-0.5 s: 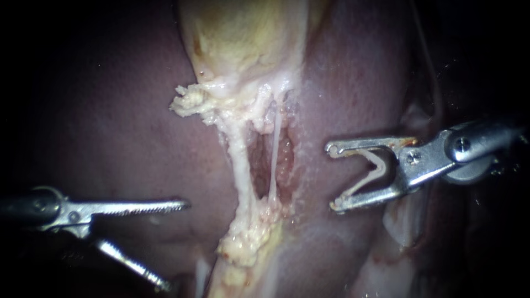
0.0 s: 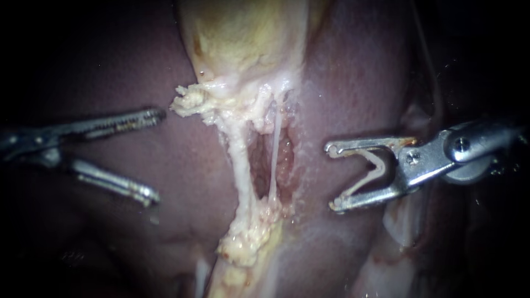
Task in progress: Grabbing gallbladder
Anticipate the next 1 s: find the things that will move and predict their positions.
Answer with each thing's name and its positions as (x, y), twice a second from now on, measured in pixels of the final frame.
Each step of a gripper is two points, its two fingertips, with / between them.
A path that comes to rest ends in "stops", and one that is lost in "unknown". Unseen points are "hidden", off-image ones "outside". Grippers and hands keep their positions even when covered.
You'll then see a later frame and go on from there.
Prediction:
left gripper: (163, 114)/(157, 199) (181, 61)/(187, 127) (217, 88)/(222, 105)

